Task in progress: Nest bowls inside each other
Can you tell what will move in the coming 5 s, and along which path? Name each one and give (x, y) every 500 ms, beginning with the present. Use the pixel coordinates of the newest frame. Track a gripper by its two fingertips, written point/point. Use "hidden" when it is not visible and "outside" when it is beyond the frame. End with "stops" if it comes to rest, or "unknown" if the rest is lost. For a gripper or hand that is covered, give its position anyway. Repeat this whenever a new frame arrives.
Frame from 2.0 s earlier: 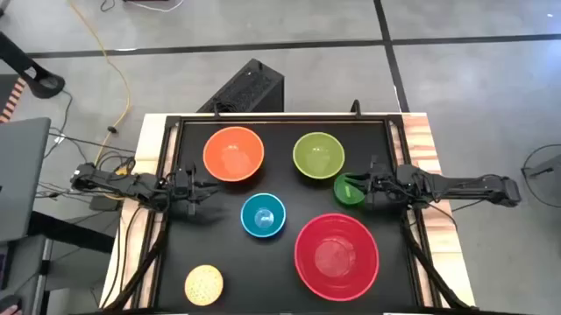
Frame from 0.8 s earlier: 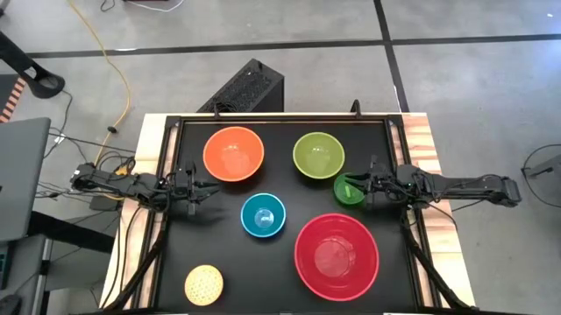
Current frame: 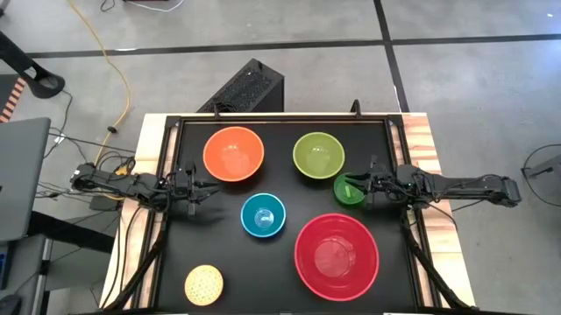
orange bowl: (233, 154) (233, 154) (233, 154) (233, 154) (233, 154) (233, 154) (233, 154) (239, 155) (262, 161) (286, 168) (306, 185)
right gripper: (345, 180)/(345, 175) (345, 180)/(345, 175) (345, 180)/(345, 175) (342, 154)/(344, 150) (294, 142)/(298, 136) (263, 146)/(267, 137) (252, 151)/(262, 142) (259, 147)/(264, 144) (281, 145)/(286, 141) (303, 142)/(308, 138) (321, 155)/(326, 150)

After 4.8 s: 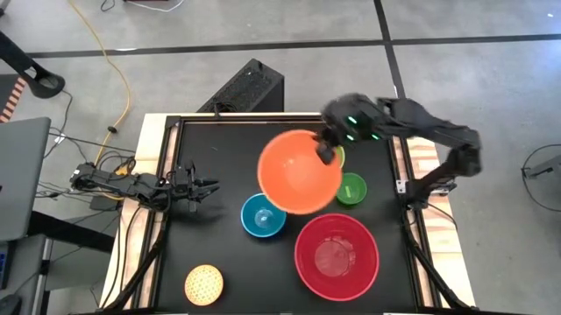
orange bowl: (300, 171) (314, 206) (329, 240) (334, 255) stops
light green bowl: (318, 155) (318, 155) (318, 155) (318, 155) (318, 155) (318, 155) (318, 155) (318, 155) (319, 154) (322, 200) (330, 258)
right gripper: (316, 141)/(321, 136) (329, 176)/(335, 171) (343, 211)/(349, 206) (348, 227)/(353, 222) (349, 227)/(359, 215) (330, 184)/(336, 171) (329, 169)/(338, 159) (328, 154)/(340, 146) (334, 148)/(339, 144) (333, 185)/(337, 181) (340, 237)/(345, 233)

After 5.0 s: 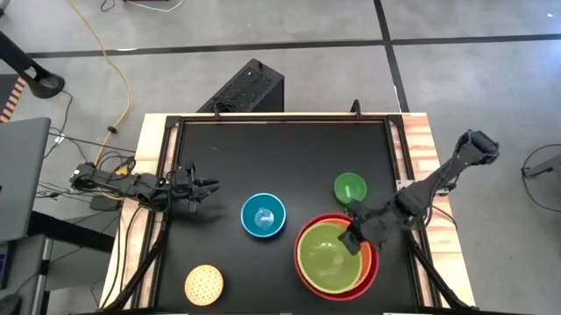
blue bowl: (263, 215) (263, 215) (263, 215) (263, 215) (263, 215) (263, 215) (263, 215) (263, 215) (263, 212) (262, 210) (280, 218)
right gripper: (340, 237)/(345, 233) (340, 240)/(345, 235) (342, 237)/(348, 232) (341, 239)/(352, 227) (343, 233)/(352, 221) (341, 219)/(349, 208) (301, 213)/(310, 202) (269, 208)/(279, 197) (269, 204)/(277, 196) (269, 200)/(274, 195) (289, 207)/(293, 203)

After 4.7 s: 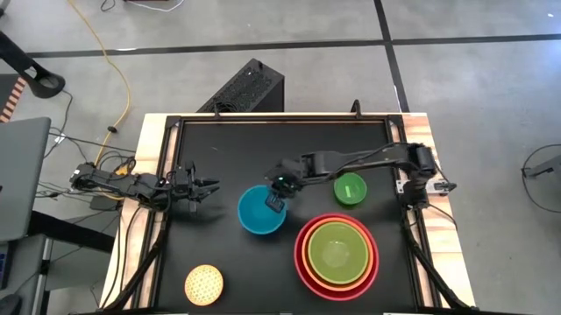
blue bowl: (262, 209) (293, 224) (323, 239) (336, 246) (337, 249) stops
left gripper: (219, 180)/(219, 186) (219, 181)/(219, 187) (219, 181)/(219, 187) (219, 181)/(219, 187) (219, 181)/(219, 187) (219, 181)/(219, 187) (219, 181)/(219, 187) (219, 181)/(219, 187) (219, 181)/(219, 187) (220, 190)/(219, 197) (221, 195)/(220, 202)
right gripper: (269, 199)/(273, 194) (302, 213)/(307, 208) (335, 227)/(340, 223) (348, 235)/(355, 229) (348, 238)/(357, 230) (348, 241)/(359, 231) (319, 245)/(325, 234) (270, 249)/(267, 238) (234, 259)/(232, 248) (226, 267)/(221, 255) (224, 275)/(219, 262)

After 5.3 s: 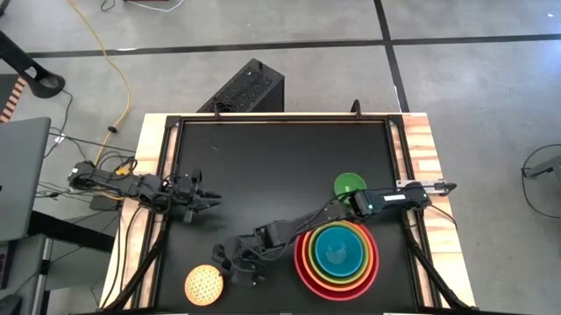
yellow patterned bowl: (203, 285) (203, 285) (204, 285) (206, 280) (210, 269) (223, 246) (282, 227) (326, 244) (342, 245) (342, 242) (339, 245)
left gripper: (222, 196)/(221, 202) (222, 195)/(221, 201) (223, 194)/(222, 200) (223, 194)/(222, 200) (223, 194)/(222, 200) (223, 194)/(222, 200) (222, 189)/(222, 195) (221, 183)/(222, 189) stops
right gripper: (223, 279)/(218, 266) (218, 282)/(220, 270) (216, 283)/(220, 275) (220, 281)/(222, 276) (224, 274)/(226, 269) (238, 252)/(239, 247) (295, 236)/(297, 231) (340, 253)/(344, 250) (353, 255)/(358, 252) stops

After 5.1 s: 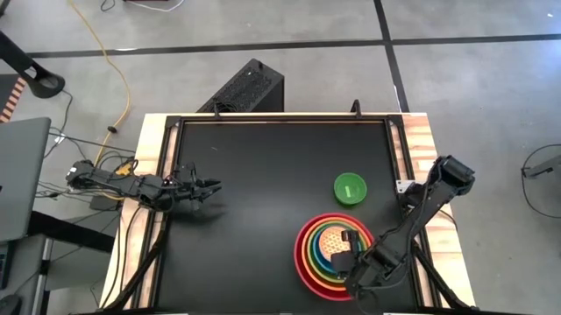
small dark green bowl: (350, 189) (350, 189) (350, 189) (350, 189) (350, 189) (350, 189) (350, 189) (350, 189) (351, 185) (348, 197) (342, 221)
right gripper: (349, 255)/(353, 251) (345, 251)/(353, 247) (342, 237)/(353, 233) (345, 191)/(353, 182) (353, 181)/(363, 174) (353, 181)/(363, 174) (352, 182)/(363, 175) (351, 184)/(360, 176) (352, 180)/(358, 173) (350, 191)/(355, 186) (344, 216)/(349, 210)

